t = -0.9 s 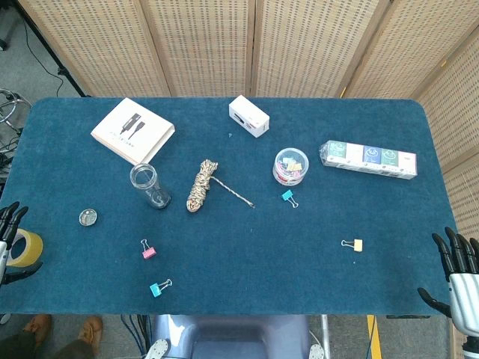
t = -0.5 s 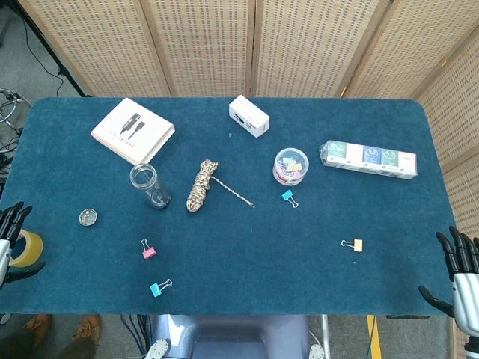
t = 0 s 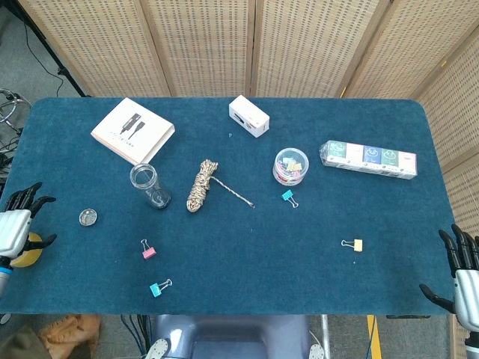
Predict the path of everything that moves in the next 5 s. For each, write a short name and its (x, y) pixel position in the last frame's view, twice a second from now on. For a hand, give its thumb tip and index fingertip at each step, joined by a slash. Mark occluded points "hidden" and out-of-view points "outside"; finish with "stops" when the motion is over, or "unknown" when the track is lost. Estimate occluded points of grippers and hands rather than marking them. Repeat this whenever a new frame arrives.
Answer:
small round metal tea strainer: (88, 218) (88, 218) (88, 218) (88, 218) (88, 218) (88, 217) (87, 213) (93, 198) (116, 176) (137, 169) (138, 172)
left robot hand: (56, 236)/(55, 200) (67, 222)/(69, 204) (76, 220)/(78, 208) (81, 218)/(82, 211) (83, 217)/(84, 213) (85, 217)/(85, 214) (85, 213)/(85, 210) (90, 197)/(91, 194) (112, 175)/(114, 172) (134, 166)/(136, 163) (135, 169)/(137, 166)
right robot hand: (420, 285)/(439, 230) (420, 283)/(439, 229) (420, 283)/(440, 228) (420, 283)/(441, 228) (420, 283)/(441, 228) (420, 283)/(441, 228) (420, 283)/(441, 228) (420, 283)/(442, 228) (423, 283)/(445, 228) (427, 281)/(451, 227) (428, 281)/(453, 227)

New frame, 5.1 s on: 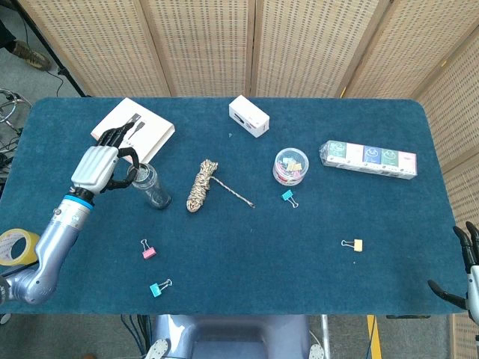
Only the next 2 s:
left robot hand: (135, 170)/(138, 167) (138, 171)/(140, 168) (137, 173)/(145, 154) (116, 179)/(118, 142) (69, 225)/(62, 174)

